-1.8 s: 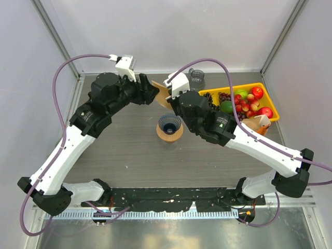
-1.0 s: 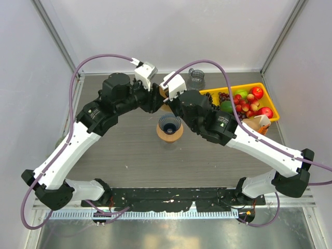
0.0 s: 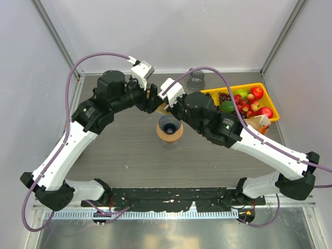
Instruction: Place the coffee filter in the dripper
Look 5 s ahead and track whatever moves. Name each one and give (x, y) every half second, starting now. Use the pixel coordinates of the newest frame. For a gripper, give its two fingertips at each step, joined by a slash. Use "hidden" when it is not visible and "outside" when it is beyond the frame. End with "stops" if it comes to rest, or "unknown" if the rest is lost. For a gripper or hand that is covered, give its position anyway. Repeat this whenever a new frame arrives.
brown paper coffee filter: (163, 106) (163, 108) (162, 105) (161, 100) (161, 97) (163, 98) (168, 98) (167, 98) (168, 99) (166, 99) (164, 98)
robot's left gripper: (154, 92)/(164, 100) (158, 96)/(163, 101) (163, 101)/(163, 102) (159, 95)/(159, 95) (160, 94)/(160, 94) (163, 96)/(163, 96) (151, 92)/(160, 95) (155, 93)/(165, 96) (146, 93)/(161, 96) (151, 96)/(164, 99) (162, 96)/(163, 96)
robot's right gripper: (169, 99)/(170, 99) (168, 104)/(169, 103) (170, 98)/(171, 97) (168, 98)/(177, 91) (169, 93)/(169, 93) (166, 94)/(166, 94) (171, 93)/(171, 92) (169, 94)/(169, 93) (170, 94)/(170, 94) (169, 94)/(169, 94) (167, 96)/(167, 95)

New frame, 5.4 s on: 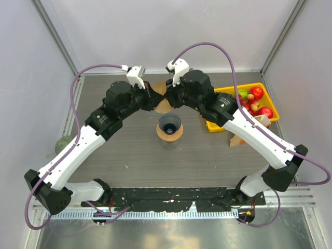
brown paper coffee filter: (163, 97) (159, 94) (166, 99) (173, 112) (170, 118) stops
robot's left gripper: (163, 96)/(163, 96) (159, 93)/(159, 93) (152, 95)/(165, 94) (127, 101)/(142, 107) (130, 106)/(145, 110) (129, 106)/(144, 109) (122, 106)/(137, 106) (119, 106)/(135, 106) (118, 107)/(133, 106) (118, 108)/(133, 107) (119, 109)/(134, 108)
robot's right gripper: (165, 96)/(167, 94) (167, 96)/(175, 91) (173, 93)/(173, 93) (178, 109)/(178, 109) (176, 117)/(176, 117) (172, 120)/(181, 113) (170, 117)/(173, 112) (168, 126)/(171, 122) (170, 129)/(172, 125) (169, 129)/(171, 124) (168, 125)/(170, 120)

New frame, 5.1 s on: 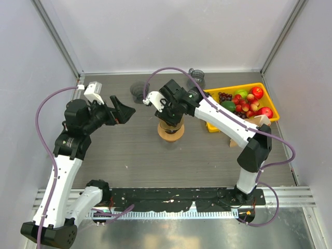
brown paper coffee filter: (171, 120) (171, 120) (171, 120) (171, 120) (169, 120) (169, 120) (169, 120) (169, 119) (169, 119) (170, 116) (171, 107)
blue dripper with wooden collar: (171, 128) (171, 128) (171, 128) (171, 128) (169, 128) (169, 128) (169, 127) (169, 127) (169, 127) (170, 124) (171, 115)
robot's left gripper: (119, 110)/(134, 109) (119, 108)/(134, 107) (111, 106)/(126, 101) (102, 101)/(117, 95) (100, 101)/(115, 94) (100, 101)/(114, 94) (112, 116)/(120, 111) (148, 142)/(148, 142) (161, 143)/(161, 143) (165, 137)/(165, 137) (169, 127)/(169, 127)
robot's right gripper: (169, 125)/(171, 120) (175, 110)/(183, 99) (188, 145)/(196, 132) (179, 145)/(186, 132) (174, 142)/(180, 131) (173, 142)/(181, 130) (171, 141)/(180, 131) (175, 144)/(184, 134) (176, 149)/(180, 146) (171, 144)/(175, 142) (173, 132)/(177, 132)

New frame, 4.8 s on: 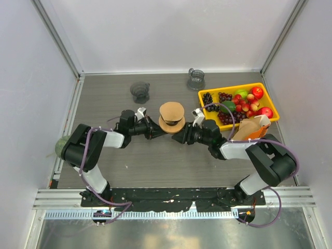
brown paper coffee filter: (172, 112) (170, 99) (169, 93) stops
blue dripper with wooden collar: (172, 120) (171, 107) (170, 102) stops
clear glass pitcher: (196, 79) (196, 79) (196, 79) (196, 79) (196, 79) (196, 79) (195, 80) (193, 80) (187, 81) stops
robot's left gripper: (167, 131)/(167, 131) (172, 119)/(172, 119) (167, 116)/(167, 116) (146, 122)/(150, 117) (135, 120)/(142, 117) (132, 123)/(138, 119) (130, 123)/(136, 119) (130, 124)/(136, 119) (130, 126)/(136, 122) stops
robot's right gripper: (173, 137)/(177, 136) (173, 122)/(177, 121) (173, 117)/(177, 116) (189, 102)/(199, 98) (195, 66)/(210, 61) (198, 63)/(212, 61) (200, 64)/(211, 67) (194, 78)/(204, 82) (185, 79)/(193, 84) (177, 82)/(186, 87) (194, 59)/(204, 61)

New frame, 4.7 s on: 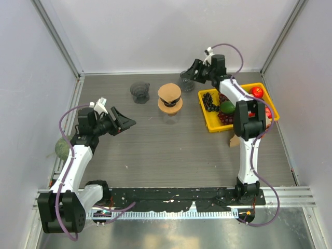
clear glass pitcher: (186, 81) (186, 81) (186, 81) (186, 82) (184, 84) (181, 89) (180, 92) stops
robot's left gripper: (129, 126)/(135, 122) (129, 127)/(135, 123) (128, 128)/(134, 124) (127, 128)/(133, 125) (127, 128)/(133, 124) (128, 129)/(133, 125) (127, 129)/(133, 125) (126, 130)/(132, 126) (125, 130)/(132, 126) stops
robot's right gripper: (184, 76)/(191, 78) (191, 55)/(201, 56) (187, 66)/(196, 68) (182, 69)/(191, 71) (181, 73)/(189, 75) (179, 81)/(186, 85) (186, 73)/(194, 73) (194, 82)/(201, 73) (193, 90)/(196, 79) (187, 91)/(189, 82) (186, 93)/(186, 87)

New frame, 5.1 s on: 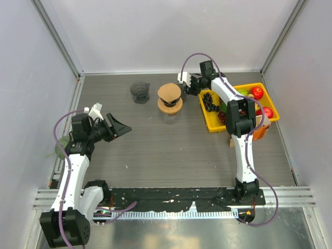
clear glass pitcher: (178, 93) (178, 93) (190, 77) (206, 64) (214, 94) (188, 141) (176, 142) (173, 144) (171, 147) stops
smoky grey dripper: (140, 92) (140, 92) (140, 92) (140, 92) (140, 92) (140, 92) (140, 92) (141, 92) (142, 91) (142, 94) (133, 103)
robot's left gripper: (124, 132)/(130, 128) (124, 132)/(130, 128) (123, 132)/(130, 128) (111, 117)/(122, 115) (109, 92)/(118, 88) (120, 94)/(128, 89) (128, 98)/(134, 93) (133, 94)/(138, 90) (135, 94)/(138, 91) (135, 97)/(136, 97) (124, 107)/(125, 107)
robot's right gripper: (186, 94)/(186, 88) (185, 96)/(185, 93) (187, 89)/(188, 87) (222, 61)/(224, 58) (227, 104)/(229, 101) (201, 145)/(202, 142) (186, 144)/(187, 141) (181, 147)/(182, 144) (180, 150)/(182, 142) (181, 151)/(184, 137) (179, 138)/(184, 121)

